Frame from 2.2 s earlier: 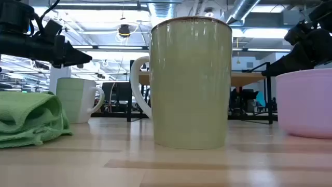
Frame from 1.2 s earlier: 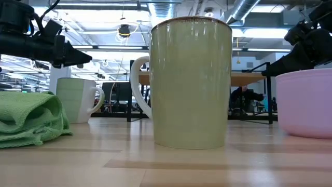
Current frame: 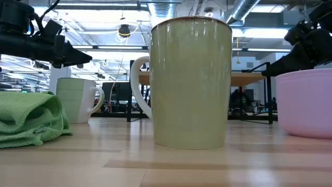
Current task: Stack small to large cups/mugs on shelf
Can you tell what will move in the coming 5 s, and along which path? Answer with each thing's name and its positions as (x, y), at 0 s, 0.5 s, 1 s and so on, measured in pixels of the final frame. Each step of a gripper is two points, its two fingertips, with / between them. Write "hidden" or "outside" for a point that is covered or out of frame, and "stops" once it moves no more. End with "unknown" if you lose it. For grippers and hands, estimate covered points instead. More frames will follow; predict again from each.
robot's right gripper: (267, 70)/(262, 75) (267, 70)/(262, 75) (267, 70)/(262, 75) (267, 70)/(262, 75) (267, 70)/(262, 75) (267, 70)/(262, 75) (267, 71)/(262, 74) (268, 72)/(261, 73) (263, 61)/(258, 65) (266, 36)/(258, 45) (256, 27)/(249, 35)

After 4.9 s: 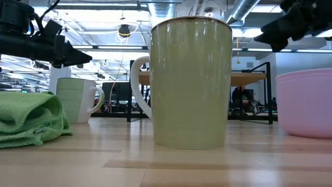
robot's right gripper: (260, 30)/(253, 39) (239, 2)/(231, 15) outside outside/(183, 7) outside/(180, 12) outside (197, 4)/(189, 21) (198, 7)/(189, 24) (194, 4)/(190, 24) (213, 4)/(224, 28) outside/(248, 13)

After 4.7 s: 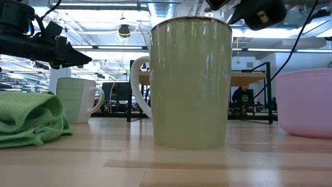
robot's right gripper: outside/(235, 21) outside/(245, 15) (211, 3)/(236, 25) (206, 19)/(233, 43) (222, 39)/(251, 57) (221, 38)/(247, 58) (212, 42)/(233, 62) (206, 43)/(227, 62) (205, 43)/(224, 62) (215, 52)/(238, 67) (221, 56)/(230, 61)

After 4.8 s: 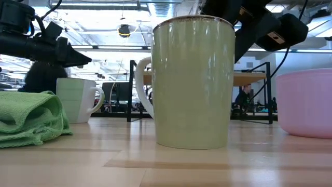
large pale green mug: (190, 82) (191, 79) (192, 76) (193, 73) (205, 64) (217, 55) (228, 46) (232, 28) (233, 30) (233, 38) (233, 42)
robot's right gripper: (218, 54)/(232, 63) (222, 57)/(227, 61) (219, 65)/(220, 65) (208, 59)/(208, 59) (197, 39)/(196, 39) (202, 43)/(202, 43) (222, 31)/(222, 31) (229, 4)/(228, 4) (228, 22)/(227, 22) (229, 30)/(229, 30) (228, 31)/(227, 31)

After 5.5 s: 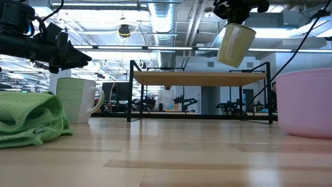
large pale green mug: (236, 45) (237, 54) (237, 58) (236, 58) (235, 58) (234, 58) (232, 58) (231, 58) (230, 59) stops
robot's right gripper: (230, 34)/(229, 34) (229, 42)/(229, 42) (228, 47)/(228, 47) (227, 47)/(227, 47) (225, 48)/(225, 48) (221, 52)/(221, 52) (221, 52)/(220, 52) (218, 54)/(217, 54) (217, 53)/(216, 53) (216, 53)/(215, 53) (214, 54)/(214, 54)

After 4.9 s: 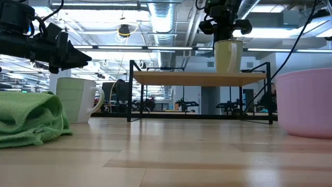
large pale green mug: (228, 58) (226, 56) (224, 58) (224, 58) (224, 58) (224, 58) (224, 58) (221, 58) stops
robot's right gripper: (214, 53)/(214, 53) (212, 55)/(212, 55) (214, 59)/(209, 59) (213, 59)/(209, 59) (213, 58)/(209, 58) (215, 58)/(210, 58) (213, 57)/(205, 57) (210, 56)/(201, 55) (211, 54)/(201, 53) (215, 51)/(204, 50) (214, 23)/(206, 20)

